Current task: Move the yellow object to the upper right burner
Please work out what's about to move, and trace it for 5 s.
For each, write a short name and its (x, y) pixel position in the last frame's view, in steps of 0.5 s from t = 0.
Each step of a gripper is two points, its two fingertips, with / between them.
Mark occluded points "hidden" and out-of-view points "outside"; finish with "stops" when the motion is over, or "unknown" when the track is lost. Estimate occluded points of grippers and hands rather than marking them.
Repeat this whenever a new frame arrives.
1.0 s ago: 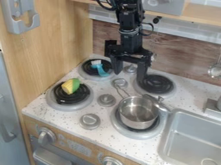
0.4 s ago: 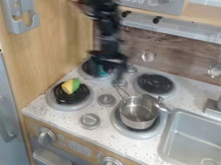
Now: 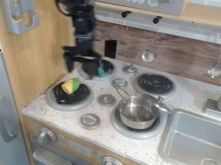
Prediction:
yellow and green toy corn: (71, 86) (71, 86) (70, 85) (86, 80) (102, 75) (118, 70) (138, 74) (148, 81) (151, 81) (152, 80) (154, 79)
black robot gripper: (70, 72)/(92, 79) (53, 77)/(73, 83) (58, 88)/(78, 92) (75, 82)/(94, 87) (93, 77)/(109, 82) (110, 71)/(125, 77) (130, 76)/(146, 83) (140, 83)/(155, 90) (139, 83)/(155, 89) (137, 79)/(153, 86) (134, 75)/(152, 83)

